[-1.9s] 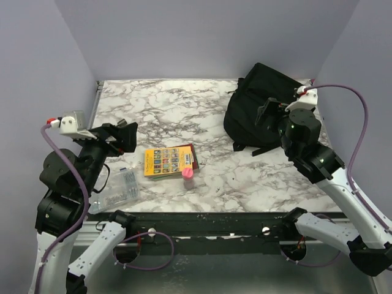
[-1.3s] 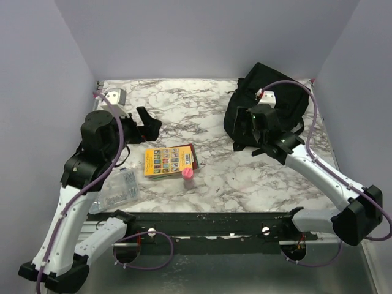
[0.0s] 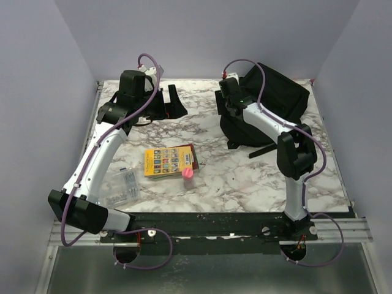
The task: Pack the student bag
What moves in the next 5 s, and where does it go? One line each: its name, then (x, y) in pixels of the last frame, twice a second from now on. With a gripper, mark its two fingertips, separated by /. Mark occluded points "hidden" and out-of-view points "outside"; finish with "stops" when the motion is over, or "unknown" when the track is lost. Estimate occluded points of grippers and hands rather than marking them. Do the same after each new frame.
black backpack: (264, 107) (258, 112) (253, 117) (247, 122) (245, 121) (243, 120) (244, 122) (241, 123) stops
robot's left gripper: (168, 113)/(187, 112) (167, 112)/(186, 111) (169, 114)/(187, 112) (179, 123)/(194, 118) (190, 134)/(200, 125) (205, 133)/(214, 122) (200, 135)/(209, 123) (197, 134)/(205, 121) (196, 133)/(204, 119) (200, 132)/(208, 118) (212, 133)/(218, 124)
robot's right gripper: (224, 108)/(239, 106) (225, 99)/(242, 101) (226, 109)/(228, 108) (222, 141)/(222, 141) (234, 147)/(239, 145) (223, 144)/(236, 148) (210, 120)/(227, 122) (210, 120)/(222, 117) (209, 124)/(210, 123) (213, 128)/(225, 125) (222, 136)/(234, 142)

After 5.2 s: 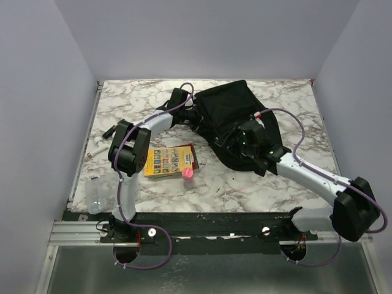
black backpack: (239, 124) (239, 125) (241, 127) (241, 127) (241, 127) (237, 124) (232, 121) (227, 117) (221, 114) (217, 112) (217, 113)
robot's left gripper: (214, 129)/(216, 127) (215, 131)/(215, 131) (216, 132)/(216, 132) (216, 132)/(216, 132) (215, 132)/(215, 132) (209, 119)/(209, 119) (198, 132)/(207, 121) (215, 145)/(219, 140) (205, 124)/(205, 124) (202, 127)/(202, 127) (204, 129)/(204, 129)
robot's right gripper: (217, 142)/(227, 148) (210, 149)/(218, 154) (211, 148)/(220, 152) (208, 142)/(219, 149) (217, 148)/(217, 148) (227, 164)/(227, 164) (223, 167)/(223, 167) (217, 166)/(217, 166) (236, 165)/(236, 165) (223, 156)/(230, 156) (216, 133)/(225, 132)

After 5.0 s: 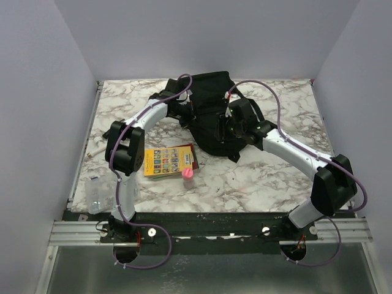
robot's left gripper: (204, 129)/(204, 129) (205, 129)/(205, 129) (206, 129)/(206, 129) (206, 129)/(206, 129) (204, 145)/(214, 135) (212, 136)/(212, 136) (205, 135)/(208, 133) (204, 140)/(219, 137) (220, 130)/(232, 136) (231, 141)/(241, 145) (227, 144)/(227, 144)
robot's right gripper: (216, 134)/(225, 132) (217, 136)/(224, 134) (227, 137)/(227, 137) (245, 139)/(245, 139) (239, 137)/(239, 137) (244, 136)/(244, 136) (260, 130)/(260, 130) (249, 134)/(249, 134) (249, 134)/(249, 134) (248, 134)/(248, 134) (253, 134)/(253, 134)

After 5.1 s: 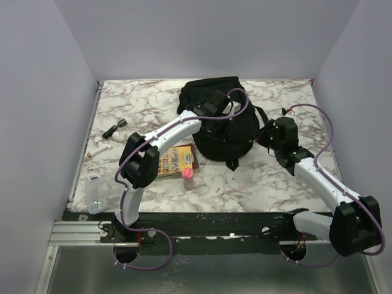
black backpack: (220, 117) (218, 116) (217, 116) (217, 116) (216, 114) (216, 113) (218, 117) (220, 123) stops
robot's left gripper: (226, 143)/(226, 143) (229, 142)/(240, 149) (230, 149)/(235, 152) (224, 145)/(235, 153) (224, 147)/(224, 147) (225, 147)/(225, 147) (229, 153)/(229, 153) (230, 147)/(241, 155) (224, 139)/(237, 147) stops
robot's right gripper: (256, 133)/(256, 133) (253, 129)/(253, 129) (251, 132)/(251, 132) (247, 133)/(247, 133) (250, 131)/(250, 131) (263, 110)/(263, 110) (265, 101)/(266, 102) (254, 121)/(262, 126) (246, 144)/(251, 150) (245, 143)/(249, 150) (241, 149)/(246, 157)

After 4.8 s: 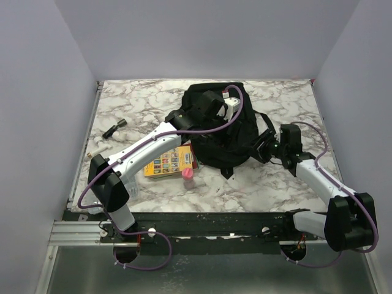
black backpack: (221, 124) (221, 126) (220, 126) (229, 128) (238, 132) stops
yellow book: (168, 161) (168, 161) (168, 161) (166, 162) (165, 162) (165, 162) (165, 162) (165, 162) (165, 162) (166, 154) (167, 152)
robot's left gripper: (224, 140)/(238, 148) (224, 140)/(238, 148) (218, 138)/(232, 146) (205, 123)/(223, 132) (206, 123)/(224, 133) (198, 118)/(218, 126) (138, 124)/(159, 121) (136, 154)/(151, 144) (143, 157)/(156, 147) (148, 150)/(155, 146) (152, 142)/(152, 142)
robot's right gripper: (243, 146)/(248, 153) (235, 148)/(240, 156) (231, 136)/(231, 136) (239, 121)/(239, 121) (251, 131)/(251, 132) (256, 132)/(272, 140) (217, 132)/(234, 132) (179, 151)/(191, 152) (178, 156)/(189, 158) (177, 153)/(188, 156) (179, 153)/(193, 154)

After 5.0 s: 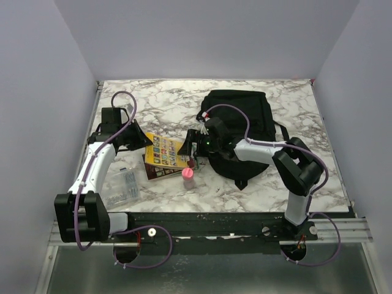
yellow book: (167, 152) (180, 140) (197, 162) (207, 171) (237, 146) (303, 126) (344, 126) (350, 130) (338, 133) (299, 142) (268, 160)
robot's left gripper: (152, 142)/(152, 142) (164, 129)/(164, 129) (190, 151)/(190, 151) (197, 156)/(197, 156) (199, 132)/(205, 136) (207, 135)/(220, 141) (254, 148)/(269, 158) (251, 154)/(266, 163) (258, 159)/(258, 159) (260, 135)/(260, 135) (263, 131)/(263, 131)
robot's right gripper: (179, 153)/(193, 154) (205, 142)/(220, 140) (224, 156)/(235, 145) (230, 190)/(230, 183) (235, 167)/(235, 167) (301, 140)/(301, 140) (337, 147)/(337, 147) (336, 151)/(336, 151) (330, 152)/(331, 152) (295, 158)/(295, 159) (266, 178)/(266, 178)

